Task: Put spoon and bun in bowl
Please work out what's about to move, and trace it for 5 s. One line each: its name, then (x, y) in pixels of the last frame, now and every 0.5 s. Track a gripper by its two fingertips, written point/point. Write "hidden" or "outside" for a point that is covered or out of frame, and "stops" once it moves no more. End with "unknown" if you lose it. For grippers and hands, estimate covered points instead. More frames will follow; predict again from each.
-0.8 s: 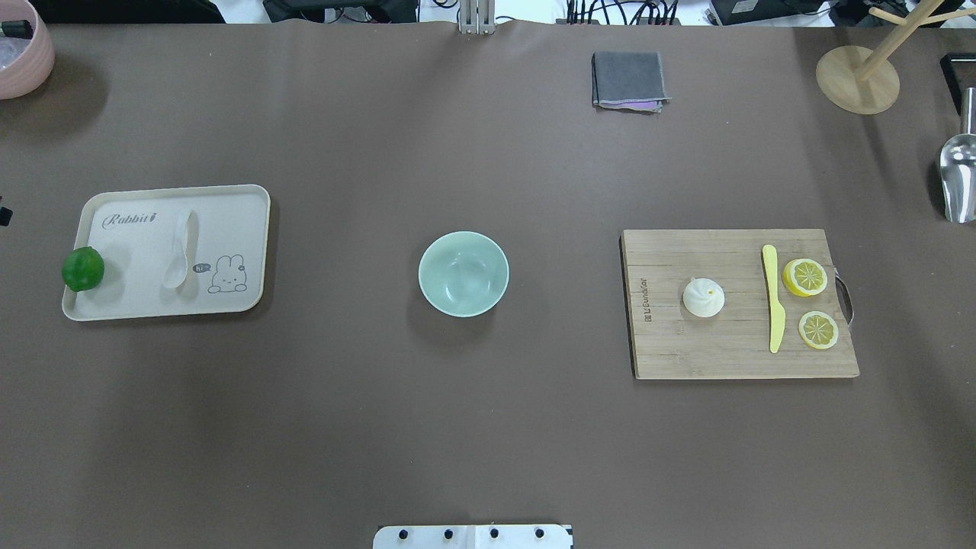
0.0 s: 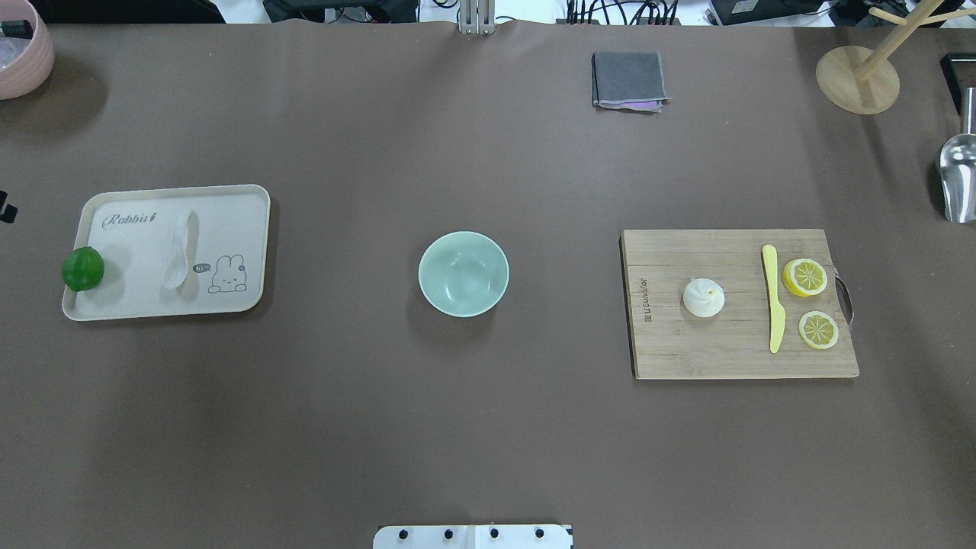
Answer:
white ceramic spoon: (180, 253) (180, 253) (180, 253) (180, 253) (180, 253) (180, 253) (180, 253) (213, 244) (302, 230) (434, 235) (462, 253)
robot's left gripper: outside/(10, 218) outside/(30, 205) (83, 192)/(143, 188) (134, 210)/(189, 206) (159, 228)/(207, 224) (166, 234)/(201, 231) (180, 234)/(189, 233) (221, 212)/(230, 211) (345, 197)/(355, 195) (427, 201)/(436, 200) (457, 227)/(466, 226)
robot's right gripper: outside outside (959, 208)/outside (860, 203)/(920, 210) (793, 217)/(853, 223) (774, 224)/(833, 229) (771, 223)/(831, 229) (761, 223)/(820, 228) (737, 244)/(797, 246) (722, 265)/(781, 263) (710, 282)/(768, 277)

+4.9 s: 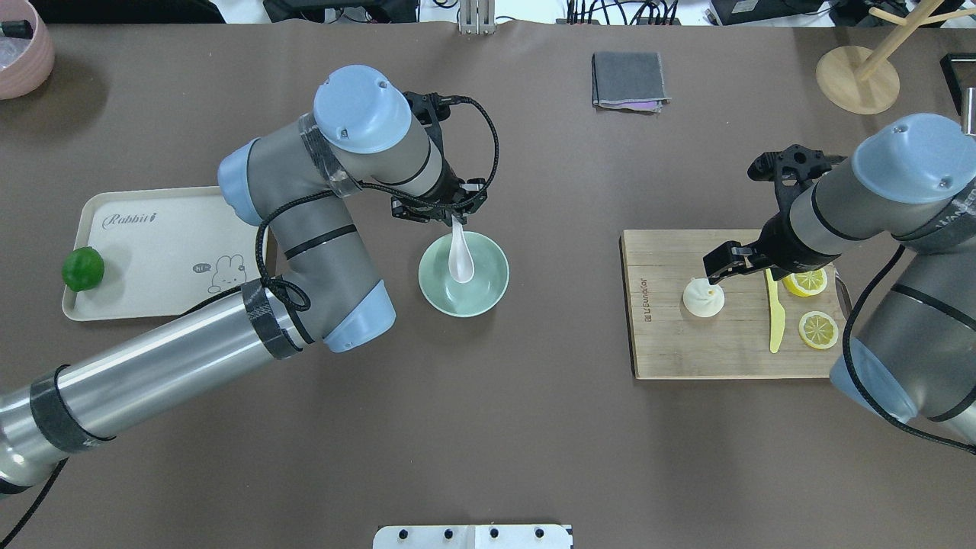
white ceramic spoon: (461, 252) (471, 266) (473, 268) (469, 266) stops
white steamed bun: (703, 297) (703, 297) (703, 297) (700, 298) (688, 296) (588, 280) (504, 274) (482, 281) stops
robot's left gripper: (454, 224)/(463, 222) (464, 236)/(473, 234) (463, 236)/(472, 235) (446, 234)/(487, 228) (397, 206)/(454, 198) (220, 178)/(276, 180) (156, 181)/(212, 186) (155, 184)/(211, 189) (127, 175)/(184, 182) outside outside
robot's right gripper: (712, 280)/(770, 276) (693, 292)/(749, 285) (684, 292)/(735, 285) (693, 294)/(721, 290) (673, 285)/(688, 284) (551, 257)/(559, 258) (485, 264)/(493, 265) (460, 264)/(488, 269) (503, 243)/(563, 252) (716, 211)/(776, 210) (934, 227)/outside

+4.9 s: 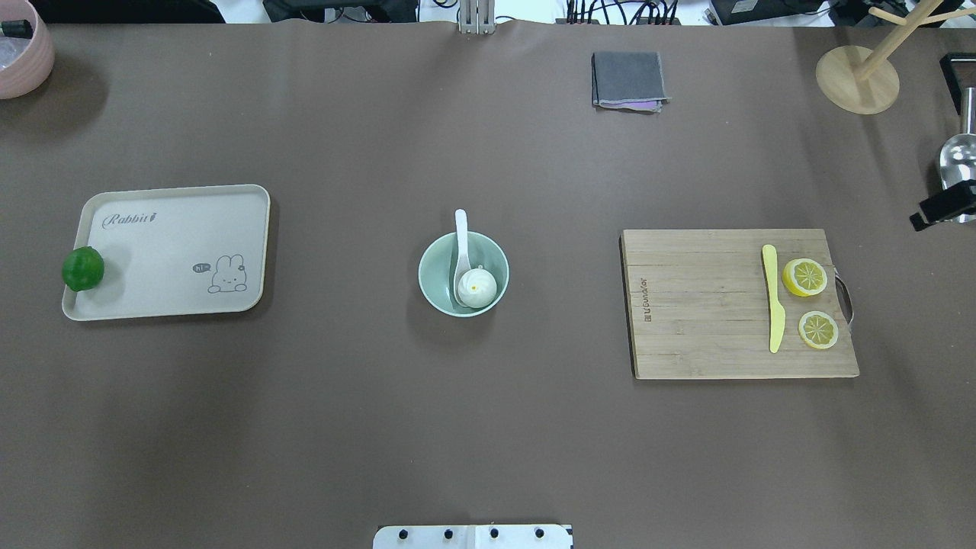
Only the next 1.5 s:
robot's right gripper: (914, 224)/(974, 211) outside stops

